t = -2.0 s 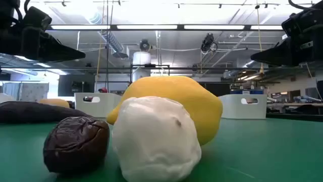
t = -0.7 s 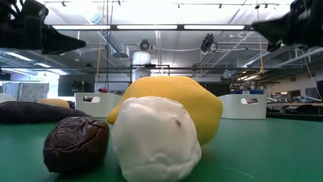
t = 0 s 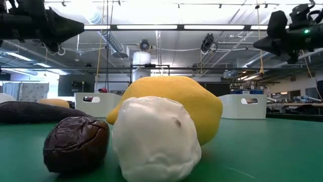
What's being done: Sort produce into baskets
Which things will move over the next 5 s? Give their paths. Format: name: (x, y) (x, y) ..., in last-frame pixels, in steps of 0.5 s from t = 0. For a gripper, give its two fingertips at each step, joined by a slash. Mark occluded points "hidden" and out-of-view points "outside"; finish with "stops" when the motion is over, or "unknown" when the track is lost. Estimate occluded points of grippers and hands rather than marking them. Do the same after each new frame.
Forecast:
small yellow fruit: hidden hidden hidden hidden hidden hidden hidden hidden hidden (222, 76) (234, 85)
robot's left gripper: (85, 29)/(85, 26) (88, 42)/(88, 38) (98, 41)/(98, 36) (110, 55)/(109, 51) (130, 79)/(132, 78) (135, 80)/(139, 79) (133, 81)/(137, 81) (131, 83)/(135, 84) (132, 84)/(135, 84) stops
robot's right gripper: (253, 45)/(254, 45) (239, 52)/(239, 53) (216, 57)/(216, 58) (198, 65)/(198, 68) (199, 76)/(202, 79) (185, 89)/(190, 92) (171, 103)/(182, 108) (172, 111)/(181, 113) (180, 97)/(186, 99) (210, 75)/(217, 75) (233, 95)/(240, 94)

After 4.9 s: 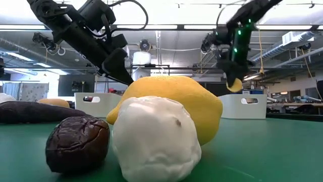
yellow-orange fruit: (53, 107) (53, 107) (53, 107) (54, 107) (56, 107) (64, 106) (130, 75) (165, 51) (193, 58) (221, 65) (224, 74)
robot's left gripper: (132, 85)/(135, 85) (130, 87)/(133, 87) (123, 92)/(126, 91) (74, 83)/(76, 83) (51, 100)/(54, 104) (61, 106)/(63, 110) (131, 73)/(134, 74) (164, 55)/(169, 51) (201, 60)/(208, 57) (218, 67)/(226, 65) (221, 78)/(229, 76)
robot's right gripper: (231, 89)/(238, 87) (232, 109)/(241, 108) (226, 91)/(237, 92) (211, 70)/(220, 73) (210, 77)/(218, 80) (200, 70)/(209, 76) (188, 50)/(191, 64) (189, 37)/(193, 49) (207, 32)/(212, 42) (221, 50)/(231, 56) (232, 62)/(242, 67)

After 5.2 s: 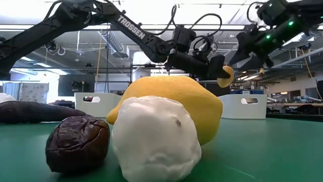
robot's left gripper: (223, 77)/(231, 75) (223, 76)/(231, 74) (220, 77)/(229, 76) (207, 84)/(215, 82) (209, 82)/(217, 80) (210, 85)/(217, 83) (196, 94)/(201, 92) (196, 94)/(196, 92) (192, 100)/(198, 95) (197, 113)/(206, 109) (200, 88)/(206, 91)
robot's right gripper: (229, 64)/(238, 71) (221, 69)/(229, 78) (221, 72)/(227, 78) (232, 79)/(239, 81) (221, 98)/(229, 100) (221, 103)/(231, 105) (223, 76)/(233, 80) (230, 71)/(239, 78) (229, 69)/(237, 79) (227, 67)/(234, 77) (225, 54)/(228, 71)

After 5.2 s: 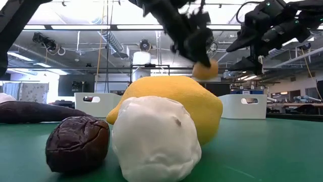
orange tangerine: (205, 70) (216, 54) (222, 57) (234, 75) (242, 96) (243, 104) stops
robot's left gripper: (204, 63)/(211, 64) (217, 46)/(225, 45) (212, 50)/(222, 48) (196, 84)/(205, 83) (198, 82)/(207, 81) (200, 81)/(209, 79) (227, 70)/(237, 65) outside (282, 84)/(312, 84) (185, 73)/(217, 47) (159, 100)/(184, 94)
robot's right gripper: (226, 50)/(228, 69) (220, 42)/(221, 61) (218, 44)/(219, 59) (234, 72)/(243, 74) (238, 98)/(248, 98) (232, 102)/(244, 103) (227, 62)/(238, 69) (249, 26)/(253, 43) (268, 41)/(268, 58) (270, 51)/(267, 67) (270, 51)/(264, 69)

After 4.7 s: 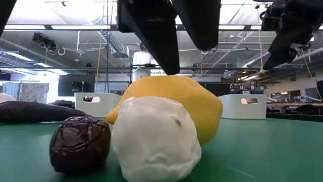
yellow lemon: (168, 112) (162, 110) (189, 84) (229, 59) (249, 56) (240, 64) (236, 71) (246, 90) hidden hidden hidden
robot's left gripper: (172, 76)/(203, 52) (144, 113)/(159, 119) (188, 73)/(204, 76) (228, 54)/(244, 59) (244, 51)/(261, 52) (219, 55)/(233, 58) (208, 66)/(220, 69) (204, 72)/(213, 75) (215, 69)/(224, 71) (263, 55)/(281, 52) outside
robot's right gripper: (270, 52)/(265, 69) (269, 50)/(264, 68) (258, 42)/(251, 66) (251, 44)/(243, 70) (246, 40)/(238, 67) (238, 57)/(235, 72) (227, 71)/(232, 74) (243, 95)/(250, 95) (244, 108)/(254, 108) (242, 79)/(250, 85) (269, 55)/(271, 67)

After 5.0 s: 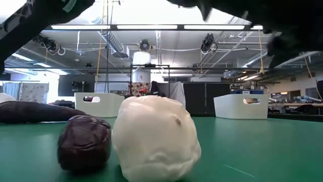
golden yellow fruit: hidden hidden hidden hidden hidden hidden hidden hidden (302, 38) (252, 58) (236, 55)
robot's left gripper: outside outside outside (276, 4)/outside (226, 36)/(239, 33) (222, 85)/(237, 86) (227, 84)/(244, 84) (225, 84)/(241, 86) (232, 78)/(247, 79) (215, 88)/(228, 91) (209, 91)/(219, 96)
robot's right gripper: (269, 55)/(271, 67) (270, 54)/(273, 66) (278, 50)/(278, 65) (266, 60)/(263, 72) (322, 73)/(300, 91) outside outside outside (296, 48)/(285, 64) (240, 70)/(245, 75) (227, 32)/(226, 43)

